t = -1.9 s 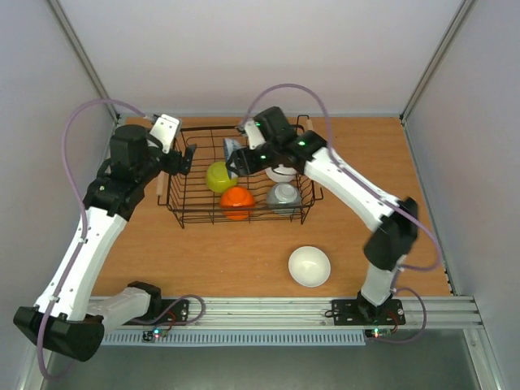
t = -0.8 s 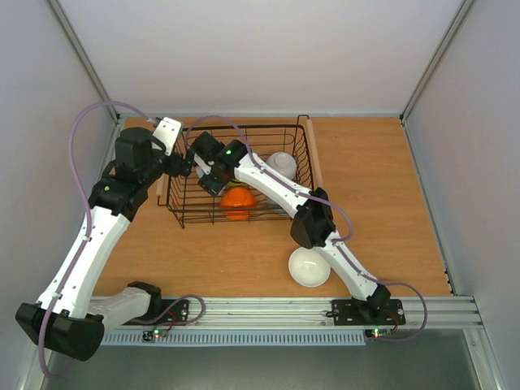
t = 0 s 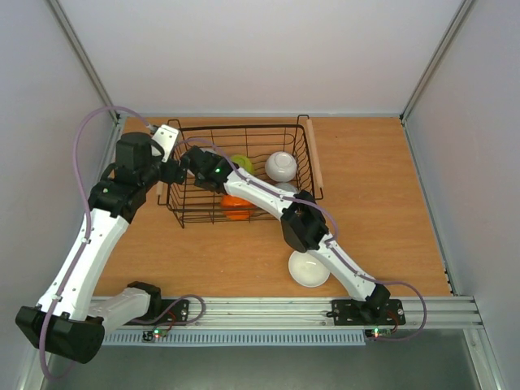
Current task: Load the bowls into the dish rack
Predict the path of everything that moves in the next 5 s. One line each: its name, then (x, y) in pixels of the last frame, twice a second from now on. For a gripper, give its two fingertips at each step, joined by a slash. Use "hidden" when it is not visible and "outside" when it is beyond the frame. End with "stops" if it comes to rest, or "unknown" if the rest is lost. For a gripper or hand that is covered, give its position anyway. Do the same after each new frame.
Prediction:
blue patterned bowl: (204, 165) (197, 173) (195, 187) (200, 191) (208, 188) stops
large white bowl: (310, 266) (310, 266) (310, 266) (310, 266) (310, 266) (310, 266) (310, 266) (310, 266) (307, 268) (300, 268) (292, 236)
left gripper: (187, 158)/(181, 182) (187, 154)/(181, 177) (188, 148)/(182, 174) (187, 145)/(181, 171) (192, 148)/(185, 175) (236, 179)/(219, 198) (293, 239)/(271, 247) (302, 251)/(281, 259) (308, 258)/(289, 264) (305, 252)/(286, 257) (291, 220)/(278, 225)
right gripper: (195, 181)/(210, 189) (189, 199)/(206, 204) (194, 208)/(212, 213) (198, 207)/(216, 214) (217, 176)/(231, 190) (283, 157)/(292, 179) (328, 190)/(336, 216) (338, 212)/(346, 239) (344, 228)/(354, 256) (335, 233)/(346, 259) (314, 232)/(332, 258)

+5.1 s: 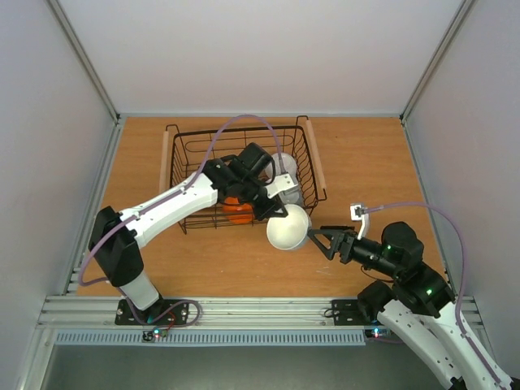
blue patterned bowl: (208, 188) (208, 188) (208, 188) (208, 188) (208, 188) (208, 188) (208, 188) (200, 181) stops
large white bowl: (289, 227) (287, 223) (283, 221) (278, 215) (268, 202) (231, 184) (218, 187) (216, 197) (215, 207) (213, 200) (211, 184)
left gripper: (287, 211)/(275, 216) (284, 207)/(272, 212) (282, 206)/(269, 211) (276, 202)/(262, 209) (267, 193)/(247, 210) (215, 160)/(203, 186) (194, 153)/(185, 181) (194, 158)/(185, 185) (196, 161)/(186, 187) stops
right gripper: (309, 232)/(328, 258) (298, 228)/(318, 252) (290, 224)/(312, 246) (286, 219)/(306, 238) (274, 204)/(294, 222) (234, 183)/(246, 192) (215, 182)/(223, 191) (211, 192)/(220, 200) (213, 203)/(226, 208) (211, 198)/(225, 204) (213, 178)/(226, 188)

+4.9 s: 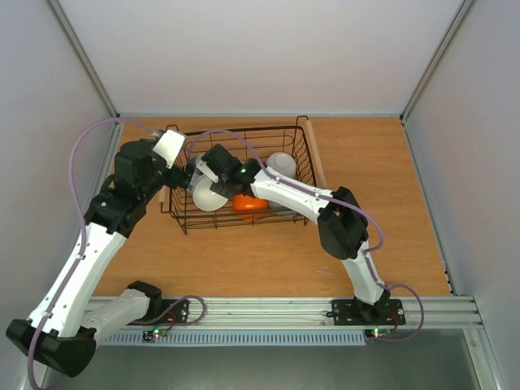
large white bowl: (210, 193) (212, 157) (208, 147) (208, 157) (216, 170) (217, 187) (216, 196) stops
left gripper: (194, 163)/(185, 188) (199, 161)/(190, 187) (195, 151)/(189, 180) (193, 155)/(189, 181) (199, 164)/(192, 189) (205, 176)/(196, 189) (208, 183)/(198, 191) (208, 185)/(197, 192) (208, 185)/(197, 192) (206, 185)/(196, 192) (200, 181)/(192, 191)
right gripper: (210, 188)/(224, 197) (220, 149)/(231, 164) (219, 142)/(228, 159) (222, 155)/(229, 172) (227, 176)/(236, 186) (224, 189)/(240, 201) (220, 192)/(241, 206) (218, 192)/(241, 207) (216, 197)/(242, 208) (218, 200)/(244, 210) (215, 200)/(239, 210)

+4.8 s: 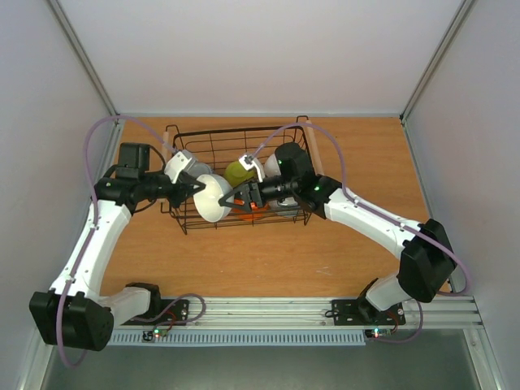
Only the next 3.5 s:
large white bowl: (213, 198) (217, 197) (222, 196) (218, 199) (216, 202) (206, 212) (202, 218) (202, 218)
orange bowl: (250, 203) (250, 203) (250, 203) (250, 204) (250, 205) (245, 211) stops
left gripper: (206, 184)/(196, 192) (191, 175)/(185, 191) (177, 165)/(174, 189) (175, 163)/(172, 187) (174, 160)/(170, 185) (172, 159)/(169, 184) (166, 163)/(163, 187) (154, 170)/(152, 193)
right gripper: (219, 202)/(245, 211) (211, 197)/(230, 209) (202, 193)/(216, 206) (196, 203)/(212, 215) (194, 207)/(211, 217) (195, 209)/(212, 221) (227, 202)/(241, 217) (294, 184)/(298, 207)

